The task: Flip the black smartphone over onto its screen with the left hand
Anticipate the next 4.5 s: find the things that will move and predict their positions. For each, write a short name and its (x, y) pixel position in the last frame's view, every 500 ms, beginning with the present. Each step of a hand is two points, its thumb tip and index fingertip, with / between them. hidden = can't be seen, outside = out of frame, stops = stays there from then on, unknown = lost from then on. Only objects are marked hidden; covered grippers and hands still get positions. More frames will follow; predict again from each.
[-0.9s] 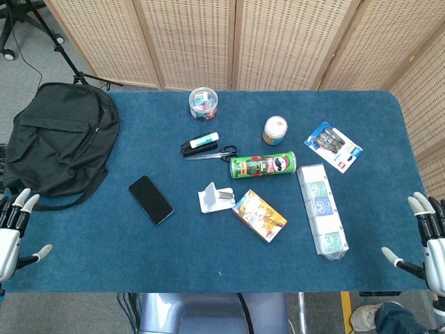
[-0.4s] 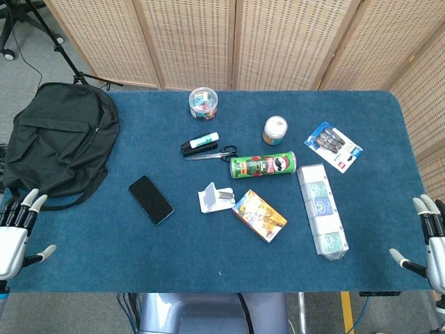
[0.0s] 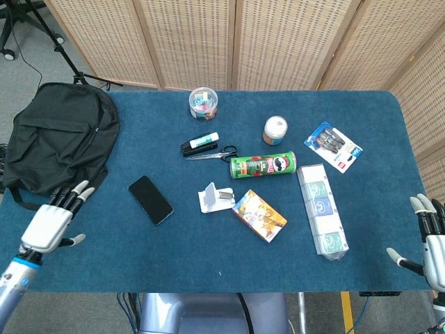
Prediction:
black smartphone with turquoise back: (151, 200) (151, 200) (151, 200) (151, 200) (151, 200) (149, 200) (150, 193) (158, 191) stops
left robot hand: (84, 236)/(94, 189) (122, 222)/(143, 184) (133, 214)/(152, 185) (140, 212)/(158, 185) (145, 210)/(161, 189) (144, 210)/(158, 192) (144, 201)/(157, 191) (157, 191)/(170, 175) (149, 191)/(163, 158) (111, 208)/(117, 162)

